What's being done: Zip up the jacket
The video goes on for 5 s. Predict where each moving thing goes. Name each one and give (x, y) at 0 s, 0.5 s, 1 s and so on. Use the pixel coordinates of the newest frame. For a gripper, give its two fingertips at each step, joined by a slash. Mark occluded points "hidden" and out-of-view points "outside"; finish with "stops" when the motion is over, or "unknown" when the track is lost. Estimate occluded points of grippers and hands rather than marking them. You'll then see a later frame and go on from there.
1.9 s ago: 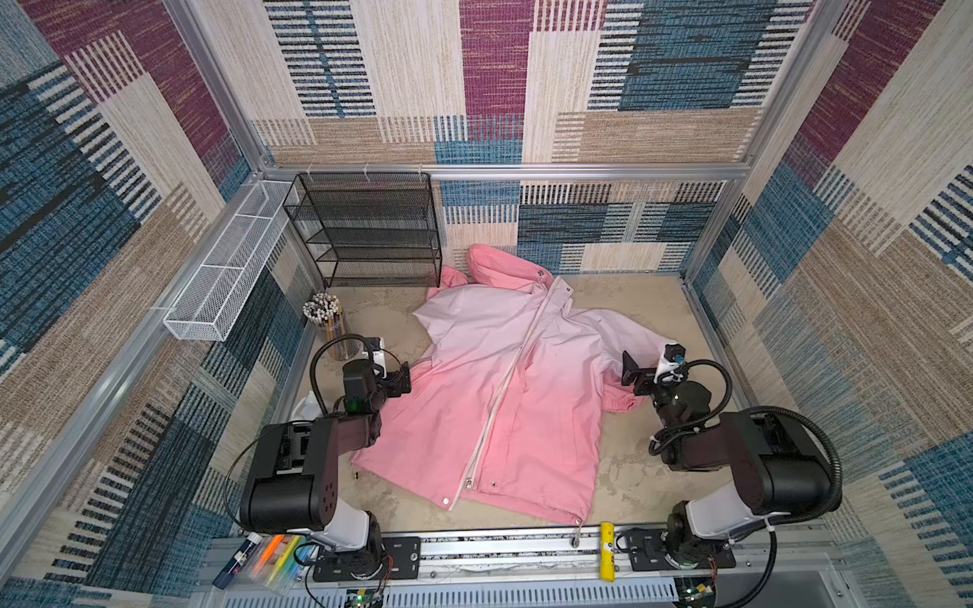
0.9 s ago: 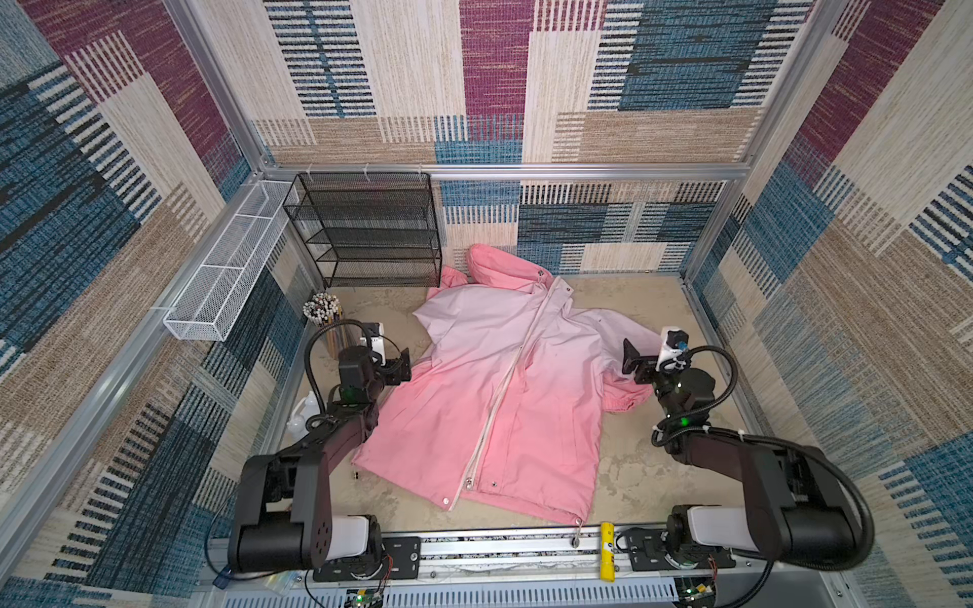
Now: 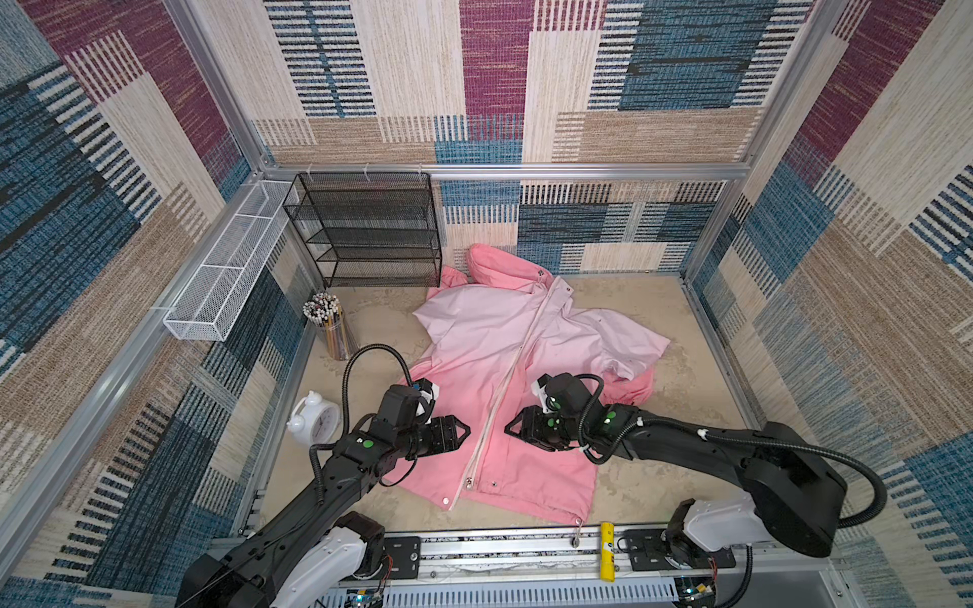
robot's left gripper: (447, 436)/(469, 431) (458, 443)/(480, 436) (460, 445)/(481, 438) (466, 445)/(485, 439) (474, 441)/(491, 435) (484, 440)/(496, 435) (492, 445)/(492, 444) (511, 395)/(511, 395) (518, 373)/(519, 373) (511, 386)/(512, 385) (508, 389)/(509, 388)
robot's right gripper: (505, 431)/(519, 438) (495, 428)/(511, 436) (497, 436)/(510, 443) (497, 437)/(507, 442) (508, 434)/(509, 435) (510, 419)/(511, 420) (512, 410)/(513, 410) (536, 391)/(546, 400) (515, 413)/(525, 429) (515, 402)/(521, 415) (510, 404)/(514, 414)

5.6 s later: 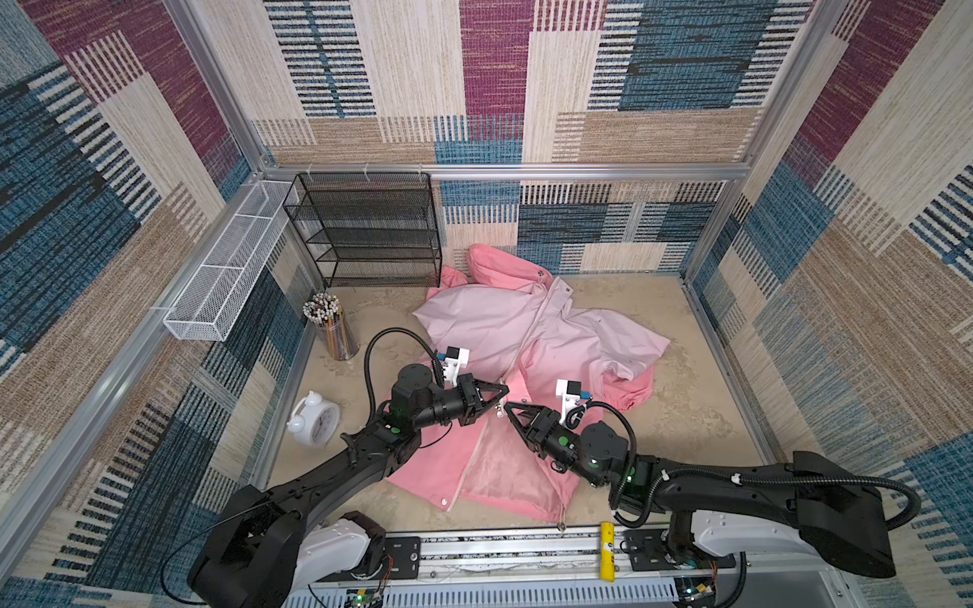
pink ombre hooded jacket: (514, 386) (513, 386) (513, 385) (512, 385) (511, 385) (511, 385) (511, 385) (512, 383) (515, 381) (518, 368) (524, 350)
robot's left gripper: (508, 391)/(508, 390) (509, 393)/(510, 393) (490, 396)/(499, 385) (431, 470)/(457, 447) (421, 506)/(446, 480) (433, 501)/(444, 488) (447, 492)/(455, 481) (452, 495)/(459, 485) (470, 436)/(471, 434) (485, 318)/(486, 318) (500, 235)/(501, 235)
robot's right gripper: (506, 405)/(508, 411) (507, 404)/(508, 407) (521, 402)/(521, 403) (546, 381)/(546, 382) (556, 386)/(556, 387) (561, 390)/(561, 391) (558, 391)/(558, 391) (559, 388)/(559, 389) (562, 376)/(562, 377) (572, 339)/(572, 339) (568, 279)/(568, 277)

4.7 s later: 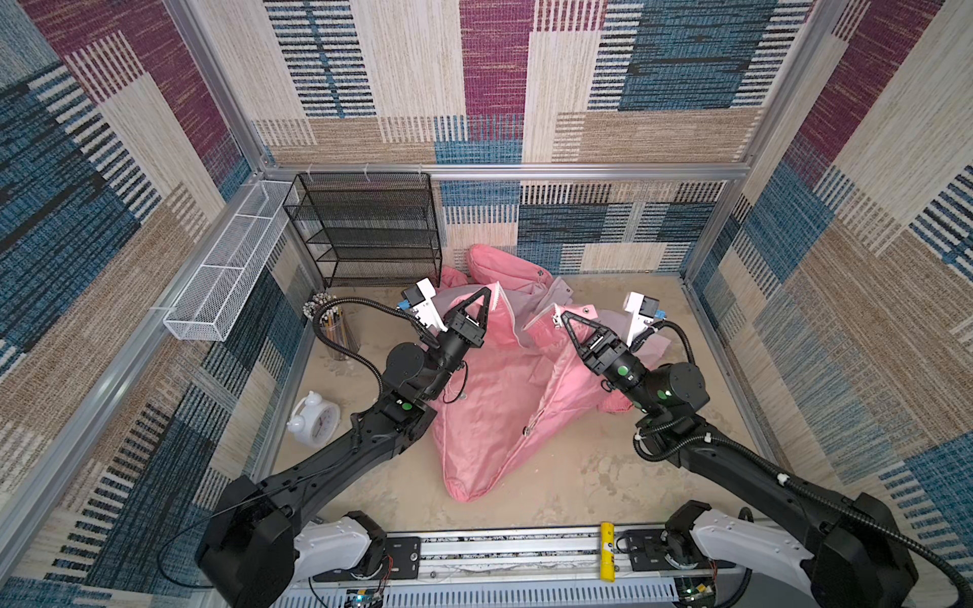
pink ombre hooded jacket: (520, 362) (528, 340) (530, 326) (532, 321) (533, 318) stops
robot's left gripper: (487, 289)/(488, 289) (504, 208)/(505, 209) (511, 182)/(511, 183) (511, 181)/(511, 181) (511, 177)/(511, 178) (513, 176)/(512, 176) stops
robot's right gripper: (563, 314)/(563, 314) (568, 271)/(569, 270) (546, 236)/(547, 234) (542, 217)/(543, 215) (543, 202)/(544, 200) (542, 200)/(542, 198) (542, 198)/(542, 196) (542, 197)/(542, 195) (541, 197)/(541, 195) (548, 190)/(548, 188) (547, 191)/(547, 190)

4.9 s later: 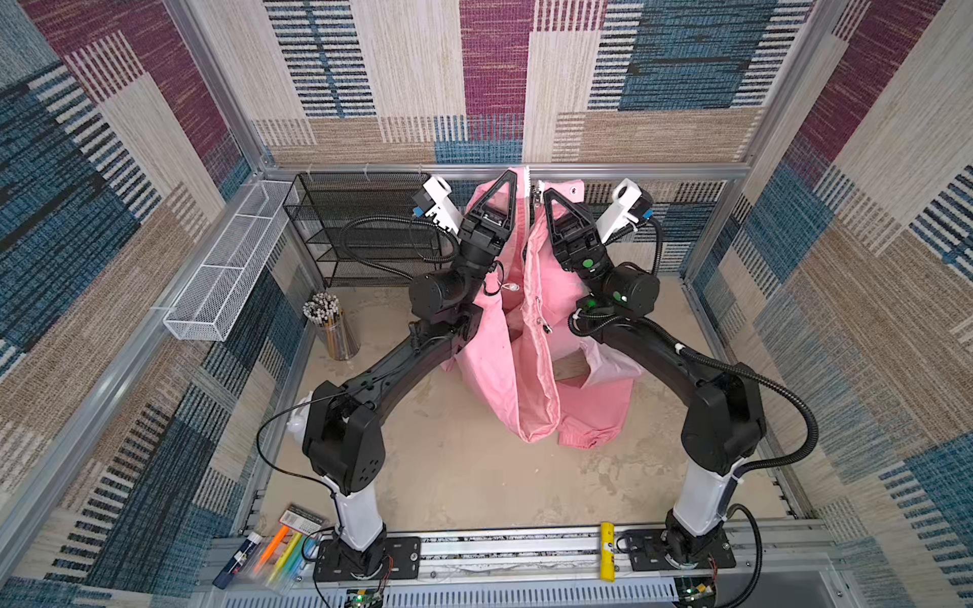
pink ombre hooded jacket: (535, 313) (535, 312) (535, 312) (535, 312) (535, 312) (535, 312) (535, 312) (535, 315) (531, 338) (519, 365) (515, 374)
robot's left gripper: (513, 172)/(513, 173) (514, 169)/(513, 170) (514, 169)/(514, 170) (514, 169)/(514, 169) (515, 169)/(515, 170) (517, 171)/(516, 171) (517, 174)/(517, 174) (520, 180)/(519, 181) (522, 225)/(522, 226) (531, 311)/(532, 311) (536, 346)/(537, 346)
robot's right gripper: (547, 191)/(547, 190) (547, 192)/(547, 191) (546, 192)/(545, 191) (542, 193)/(542, 192) (544, 191)/(543, 190) (545, 188)/(544, 186) (547, 186)/(546, 184) (547, 186)/(546, 184) (549, 228)/(549, 227) (545, 304)/(545, 304) (551, 341)/(551, 342)

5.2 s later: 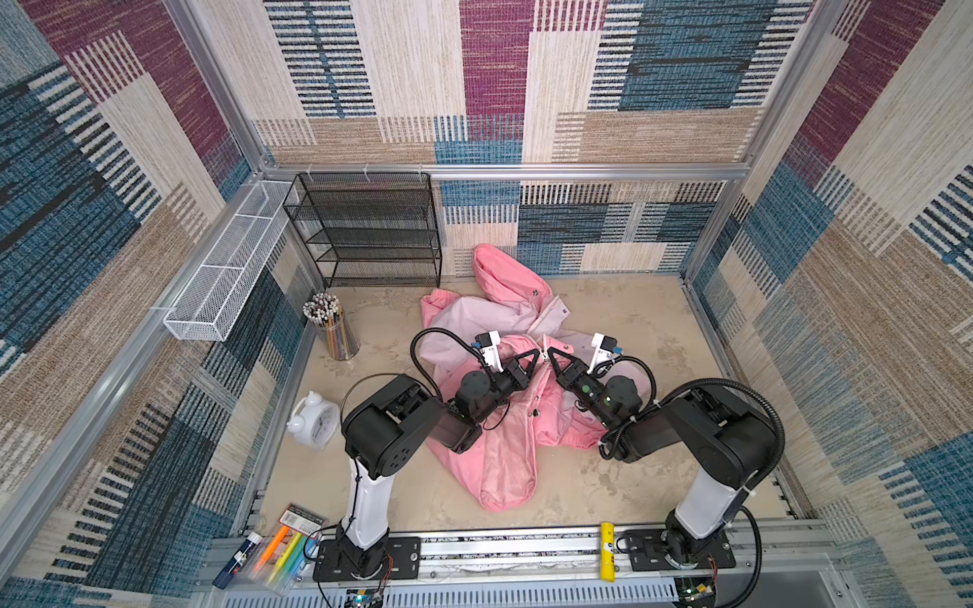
robot's right gripper: (551, 348)/(552, 349) (556, 353)/(558, 354) (571, 344)/(574, 350) (581, 345)/(585, 358) (578, 344)/(583, 365) (566, 352)/(571, 374) (552, 354)/(555, 373) (547, 356)/(550, 376) (545, 354)/(546, 373) stops

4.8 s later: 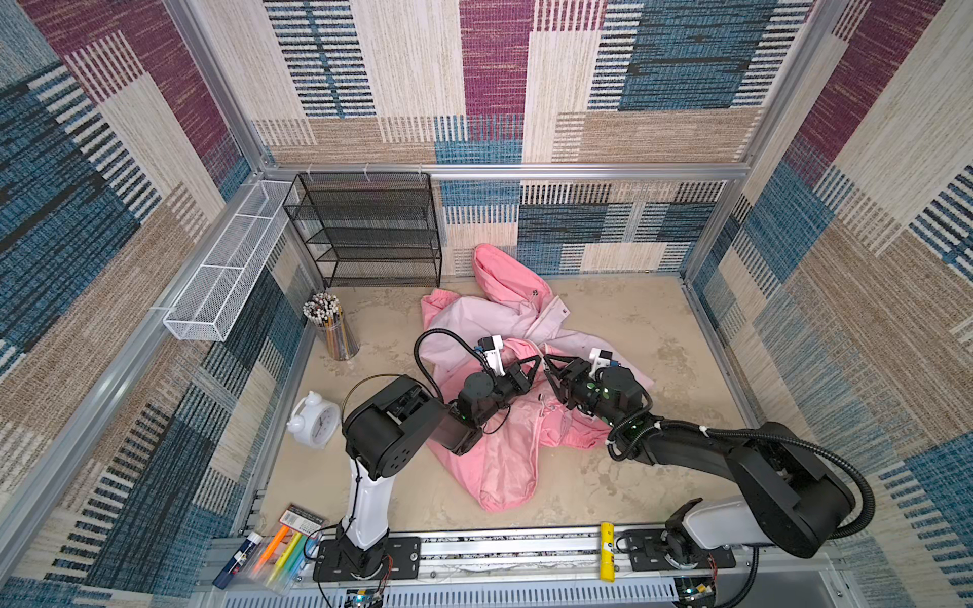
robot's left gripper: (539, 358)/(540, 358) (539, 359)/(540, 359) (539, 359)/(540, 359) (537, 361)/(538, 360) (536, 361)/(538, 361) (537, 363)/(544, 360) (543, 362)/(549, 359) (541, 365)/(542, 365) (533, 374)/(534, 373) (528, 382)/(528, 382) (479, 342)/(479, 342)
robot's right gripper: (545, 357)/(545, 371) (545, 362)/(546, 370) (545, 368)/(545, 369) (547, 367)/(547, 368) (547, 365)/(547, 366) (553, 363)/(552, 363) (552, 360)/(552, 361) (550, 360)/(550, 361) (542, 361)/(542, 362) (544, 347)/(544, 348) (530, 302)/(530, 303)

